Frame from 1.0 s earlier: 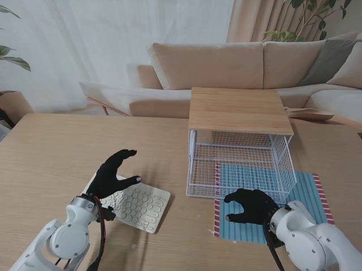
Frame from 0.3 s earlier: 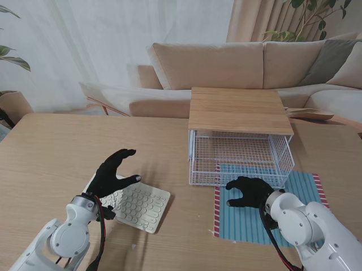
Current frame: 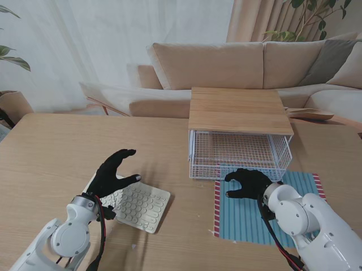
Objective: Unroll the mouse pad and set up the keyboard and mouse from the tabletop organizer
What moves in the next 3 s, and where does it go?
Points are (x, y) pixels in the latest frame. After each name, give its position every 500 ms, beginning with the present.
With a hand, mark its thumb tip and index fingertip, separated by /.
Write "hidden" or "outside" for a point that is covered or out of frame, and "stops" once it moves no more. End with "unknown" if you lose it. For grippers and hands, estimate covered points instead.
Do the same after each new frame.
white wire basket drawer: (237, 148) (236, 140) (235, 135) (235, 132) stops
right hand: (227, 194)/(225, 180) (225, 183)/(224, 169) (224, 174)/(223, 160) (222, 171)/(221, 155) (218, 172)/(217, 154) (203, 172)/(202, 150) (193, 174)/(192, 151)

